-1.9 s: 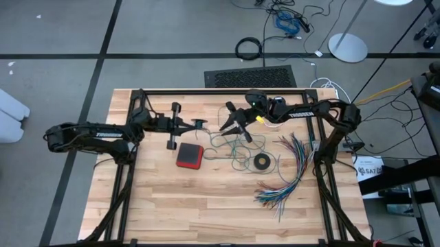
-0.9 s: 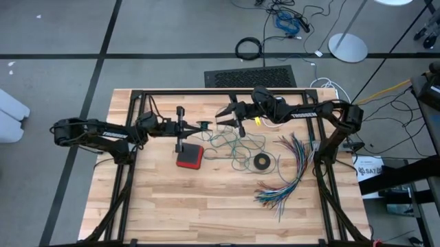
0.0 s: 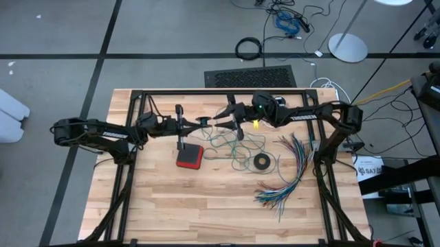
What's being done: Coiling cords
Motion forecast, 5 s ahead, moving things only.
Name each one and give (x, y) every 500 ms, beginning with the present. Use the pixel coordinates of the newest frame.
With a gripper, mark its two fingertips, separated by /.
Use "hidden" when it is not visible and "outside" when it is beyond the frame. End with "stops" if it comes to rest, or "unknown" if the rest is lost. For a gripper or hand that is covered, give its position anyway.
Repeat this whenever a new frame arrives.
black wire spool: (203, 122) (209, 126) (213, 128) (213, 127) (215, 127) (217, 128) (217, 127) (218, 126) (219, 123) stops
robot's left gripper: (202, 126)/(202, 127) (208, 131)/(208, 132) (212, 132)/(212, 133) (212, 131)/(212, 132) (212, 128)/(211, 133) (207, 116)/(208, 122) (209, 118)/(210, 124) (216, 120)/(217, 125) (216, 121)/(216, 121) (214, 115)/(214, 115) (215, 117)/(215, 118)
robot's right gripper: (215, 124)/(214, 118) (214, 121)/(213, 116) (214, 124)/(214, 119) (214, 122)/(214, 122) (216, 120)/(216, 120) (217, 122)/(217, 122) (216, 120)/(216, 120) (217, 121)/(217, 121) (218, 120)/(218, 120) (222, 114)/(222, 114) (222, 115)/(222, 115)

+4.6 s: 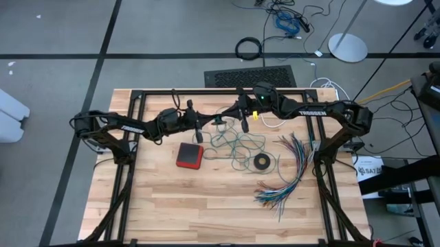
black wire spool: (219, 120) (219, 120) (219, 120) (216, 107) (213, 96) (211, 85) (208, 80) (210, 81) (210, 81) stops
robot's left gripper: (214, 115)/(214, 116) (215, 116)/(215, 117) (214, 115)/(215, 116) (211, 105)/(211, 105) (210, 96)/(210, 96) (208, 85)/(208, 85) (204, 81)/(204, 81) (205, 82)/(205, 82) (206, 83)/(206, 83) stops
robot's right gripper: (222, 115)/(222, 114) (222, 115)/(222, 115) (222, 115)/(222, 115) (234, 106)/(234, 106) (228, 125)/(227, 120) (226, 126)/(226, 121) (220, 130)/(219, 127) (212, 120)/(212, 117) (214, 108)/(214, 105) (213, 105)/(213, 102) (213, 114)/(213, 112)

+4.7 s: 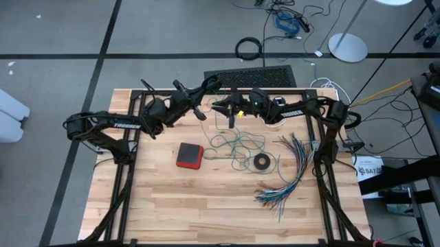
robot's right gripper: (212, 106)/(213, 104) (213, 115)/(213, 112) (212, 110)/(212, 108) (212, 114)/(213, 111) (212, 110)/(212, 107) (215, 124)/(215, 124) (219, 132)/(219, 132) (210, 117)/(212, 111) (209, 109)/(210, 106) (209, 120)/(209, 120) (232, 148)/(232, 148)

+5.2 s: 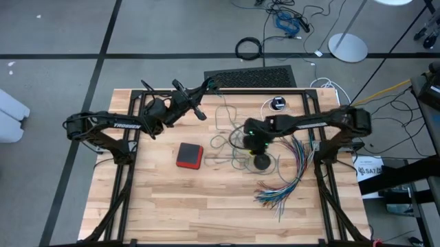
black wire spool: (212, 84) (211, 84) (209, 81) (209, 78) (213, 83) (217, 88) (218, 89) (220, 91) (220, 92) stops
robot's left gripper: (207, 85)/(208, 85) (207, 85)/(207, 85) (205, 83)/(205, 83) (203, 80)/(203, 80) (211, 86)/(211, 86) (212, 88)/(212, 88) (213, 90)/(213, 90) (214, 91)/(214, 91) (214, 92)/(214, 92) stops
robot's right gripper: (249, 155)/(249, 155) (277, 154)/(277, 154) (275, 147)/(275, 142) (237, 119)/(240, 114) (227, 111)/(230, 107) (224, 114)/(226, 109) (224, 116)/(226, 111) (221, 114)/(223, 112) (217, 117)/(217, 117) (220, 111)/(220, 111) (228, 116)/(228, 116)

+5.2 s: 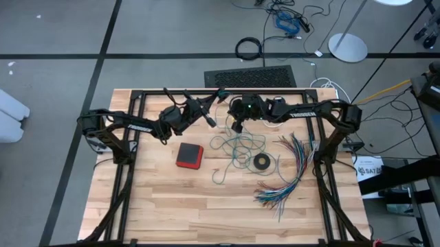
robot's right gripper: (229, 112)/(229, 112) (232, 106)/(232, 106) (228, 110)/(228, 108) (228, 109)/(230, 105) (234, 106)/(236, 101) (235, 107)/(237, 103) (236, 107)/(237, 105) (237, 108)/(238, 105) (237, 106)/(237, 105) (235, 104)/(235, 104) (224, 104)/(224, 104)

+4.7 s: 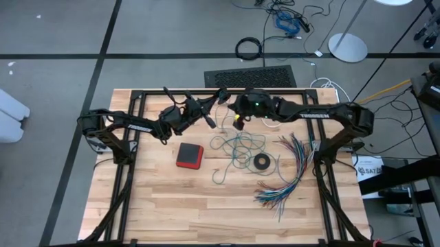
black wire spool: (223, 95) (224, 96) (226, 97) (227, 99) (228, 101) (229, 101) (229, 102) (230, 103) (229, 99) (227, 92) (226, 91)
robot's left gripper: (218, 96)/(218, 96) (217, 96)/(217, 96) (220, 96)/(220, 96) (222, 98)/(222, 98) (223, 100)/(224, 100) (223, 100)/(223, 100) (223, 100)/(224, 101) (225, 101)/(225, 101) (224, 99)/(225, 99) (221, 92)/(222, 92) (221, 92)/(221, 92)
robot's right gripper: (229, 106)/(229, 106) (224, 105)/(224, 105) (222, 107)/(222, 107) (223, 109)/(223, 109) (222, 110)/(222, 110) (227, 106)/(227, 106) (238, 101)/(238, 101) (243, 99)/(243, 99) (238, 100)/(238, 100) (235, 102)/(235, 102) (245, 107)/(245, 105)

